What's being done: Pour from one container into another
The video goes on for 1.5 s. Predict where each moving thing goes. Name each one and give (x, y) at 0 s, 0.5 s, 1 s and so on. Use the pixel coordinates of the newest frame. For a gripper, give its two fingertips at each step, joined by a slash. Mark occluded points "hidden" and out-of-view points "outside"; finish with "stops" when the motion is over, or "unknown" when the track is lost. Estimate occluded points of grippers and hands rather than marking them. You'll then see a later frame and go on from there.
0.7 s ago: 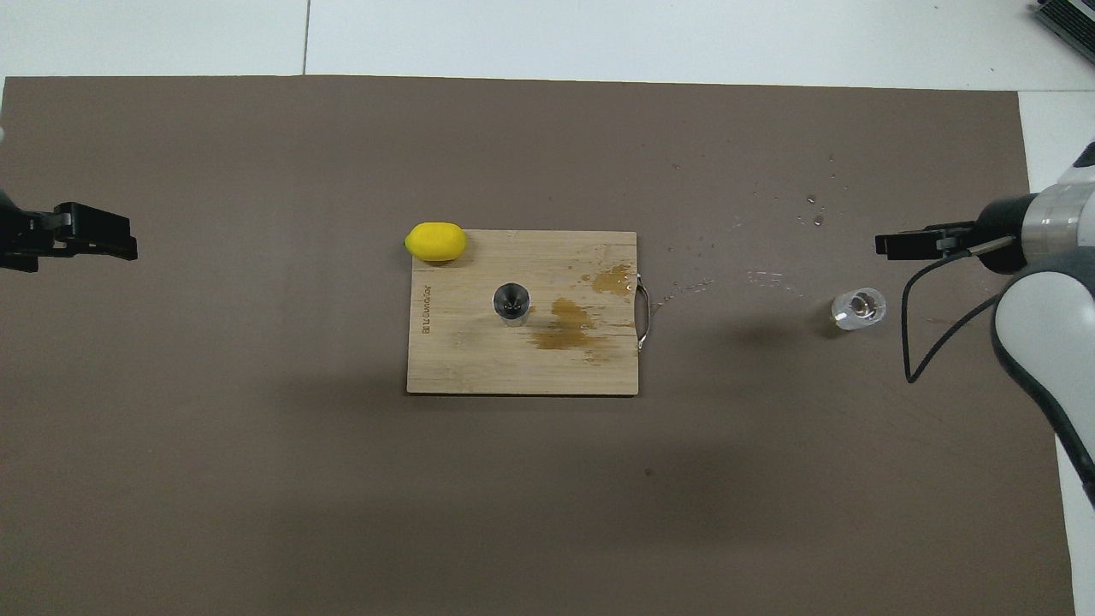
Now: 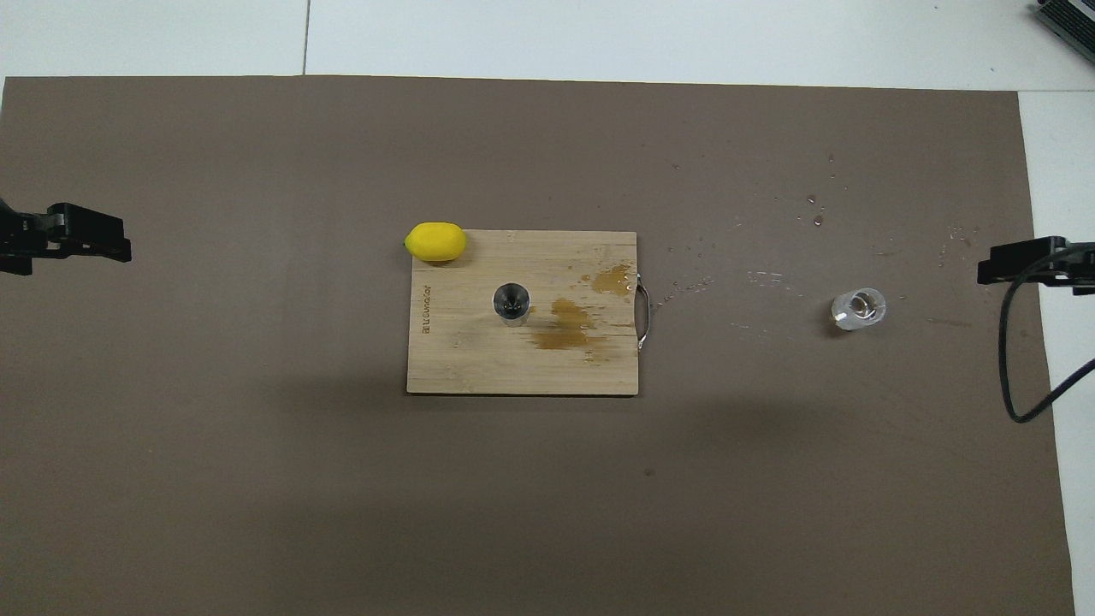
robot's right gripper: (1073, 282)/(983, 272) outside/(1028, 313) outside/(1018, 319) outside/(1010, 310)

